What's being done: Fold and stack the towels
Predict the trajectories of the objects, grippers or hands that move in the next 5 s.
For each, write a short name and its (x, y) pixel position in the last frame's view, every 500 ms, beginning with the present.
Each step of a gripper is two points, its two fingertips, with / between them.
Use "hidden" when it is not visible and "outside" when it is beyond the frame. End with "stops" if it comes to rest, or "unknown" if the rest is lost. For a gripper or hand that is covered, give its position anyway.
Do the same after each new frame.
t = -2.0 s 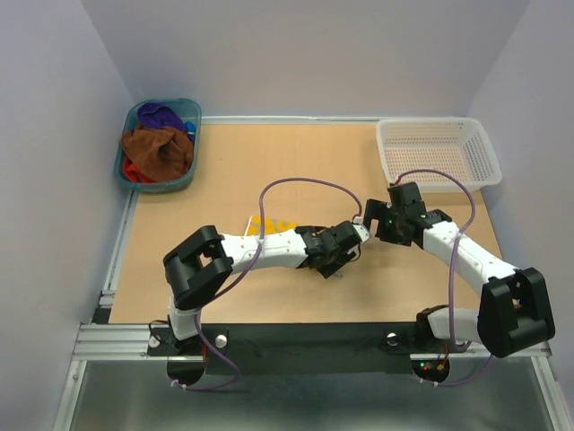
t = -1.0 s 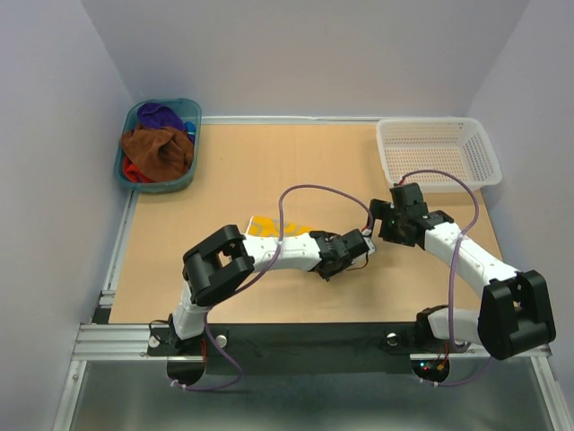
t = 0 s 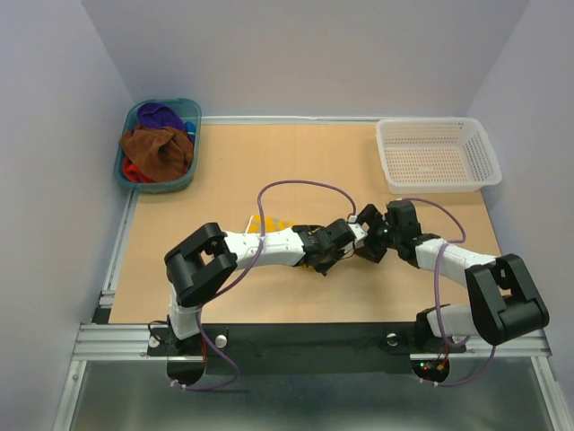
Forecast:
yellow patterned towel: (289, 242) (291, 238) (291, 238) (295, 233) (321, 207) (369, 166) (396, 156) (413, 156) (430, 164) stops
robot's left gripper: (323, 264)/(323, 264) (323, 252)/(323, 252) (320, 254)/(320, 254) (313, 245)/(328, 255) (248, 178)/(274, 182) (235, 194)/(260, 196) (239, 200)/(263, 203) (239, 202)/(263, 204) (240, 203)/(264, 206) (239, 204)/(263, 207) (176, 155)/(200, 144)
robot's right gripper: (337, 233)/(352, 251) (326, 235)/(337, 255) (307, 230)/(314, 244) (313, 238)/(313, 238) (338, 192)/(338, 192) (393, 146)/(393, 146) (429, 143)/(429, 143) (441, 144)/(441, 144) (448, 147)/(448, 147) (455, 152)/(476, 145) (421, 135)/(452, 137)

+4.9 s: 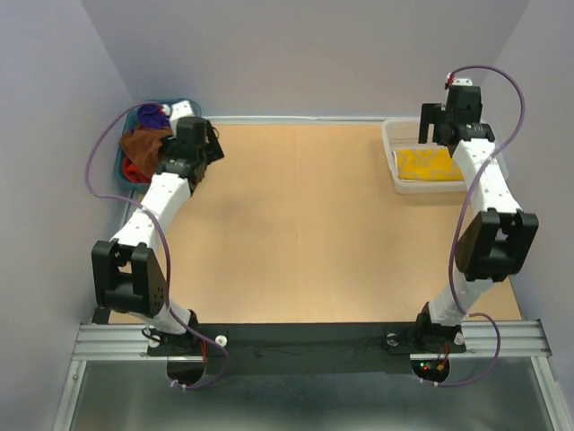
brown towel: (159, 152) (159, 152) (173, 139) (212, 164) (237, 207) (233, 205) (237, 206) (270, 230) (291, 246) (294, 245) (301, 244)
robot's left gripper: (190, 159)/(215, 150) (150, 161)/(164, 153) (149, 120)/(149, 120) (266, 118)/(266, 118) (324, 280)/(330, 285) (261, 217)/(285, 217) (188, 221)/(213, 210) (183, 221)/(208, 211) (197, 224)/(219, 215) stops
robot's right gripper: (429, 136)/(461, 137) (365, 177)/(391, 177) (361, 174)/(386, 174) (367, 160)/(393, 160) (357, 189)/(381, 188) (300, 231)/(320, 221) (283, 247)/(283, 247) (330, 275)/(330, 275) (319, 255)/(333, 250) (253, 209)/(263, 203) (249, 213)/(249, 213)

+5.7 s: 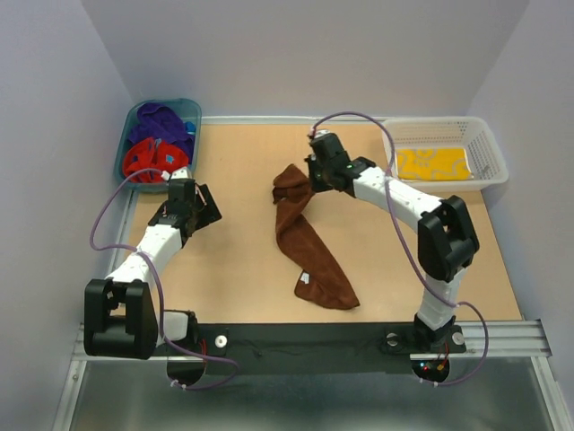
brown towel: (309, 242) (322, 244) (322, 244) (322, 244) (322, 242) (310, 182) (297, 149) (306, 203) (309, 212) stops
robot's left gripper: (196, 222)/(217, 213) (233, 210)/(253, 206) (292, 175)/(308, 182) (316, 179)/(322, 183) (315, 190)/(315, 190) (276, 115)/(276, 115) (233, 90)/(233, 90) (273, 181)/(273, 181) (284, 213)/(284, 213) stops
robot's right gripper: (310, 186)/(310, 186) (352, 213)/(353, 213) (346, 198)/(364, 201) (350, 192)/(371, 196) (352, 196)/(357, 197) (344, 134)/(344, 134) (350, 98)/(350, 98) (351, 170)/(352, 170) (356, 193)/(373, 194) (334, 176)/(350, 178) (332, 183)/(345, 181)

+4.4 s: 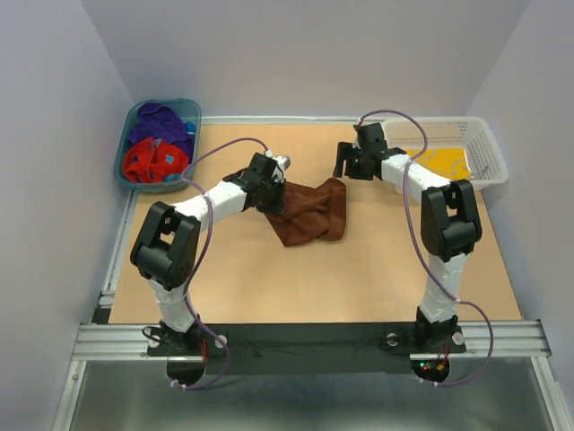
brown towel: (309, 212) (309, 212) (309, 212) (300, 177) (291, 117) (300, 134) (300, 178) (296, 209) (292, 193) (292, 203) (292, 209)
robot's left gripper: (284, 212)/(284, 212) (283, 212)/(283, 212) (277, 214)/(277, 214) (255, 172)/(255, 172) (229, 57)/(229, 57) (179, 62)/(179, 62) (220, 74)/(220, 74) (242, 125)/(242, 125) (243, 119)/(243, 119) (246, 147)/(246, 147) (242, 170)/(242, 170)
robot's right gripper: (335, 174)/(353, 176) (332, 182)/(346, 181) (332, 182)/(334, 181) (340, 136)/(340, 136) (359, 51)/(359, 51) (409, 49)/(409, 49) (372, 59)/(372, 59) (332, 124)/(332, 124) (334, 119)/(334, 119) (340, 148)/(340, 148) (340, 166)/(340, 166)

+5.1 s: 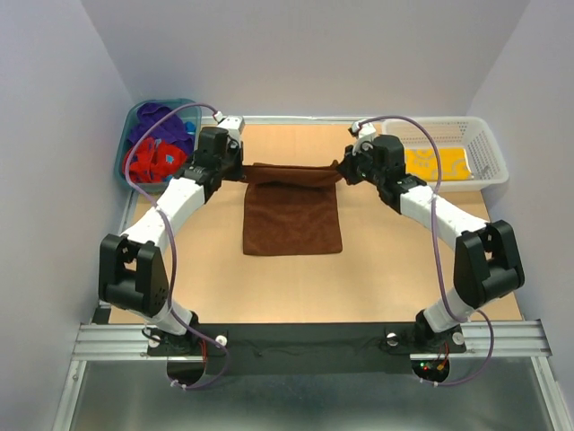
robot's left gripper: (241, 168)/(241, 168) (243, 207)/(243, 207) (230, 230)/(249, 226) (226, 235)/(239, 229) (227, 236)/(235, 232) (235, 237)/(235, 236) stops
robot's right gripper: (340, 166)/(340, 166) (340, 197)/(340, 197) (337, 219)/(352, 218) (309, 214)/(318, 212) (300, 213)/(308, 209) (302, 219)/(310, 215) (308, 218)/(309, 218) (315, 223)/(316, 222) (328, 253)/(336, 250) (324, 236)/(335, 240) (326, 245)/(334, 250)

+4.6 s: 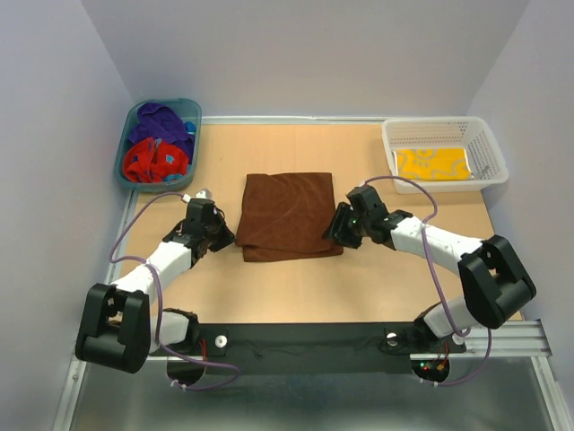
brown towel: (290, 216) (290, 216) (290, 216) (290, 216) (290, 217) (290, 218) (290, 218) (291, 210) (290, 184) (289, 179) (288, 197)
robot's left gripper: (235, 237)/(235, 237) (235, 237)/(235, 237) (235, 237)/(235, 237) (234, 236)/(234, 236) (237, 245)/(237, 245) (233, 249)/(241, 244) (238, 247)/(238, 247) (240, 156)/(240, 156) (236, 109)/(236, 109) (230, 91)/(230, 91) (232, 133)/(232, 133)
robot's right gripper: (323, 236)/(333, 241) (326, 245)/(333, 249) (327, 247)/(328, 248) (325, 232)/(325, 232) (324, 234)/(324, 234) (324, 235)/(324, 235) (326, 233)/(326, 233) (337, 152)/(337, 152) (338, 99)/(338, 99) (332, 92)/(332, 92) (332, 134)/(332, 134)

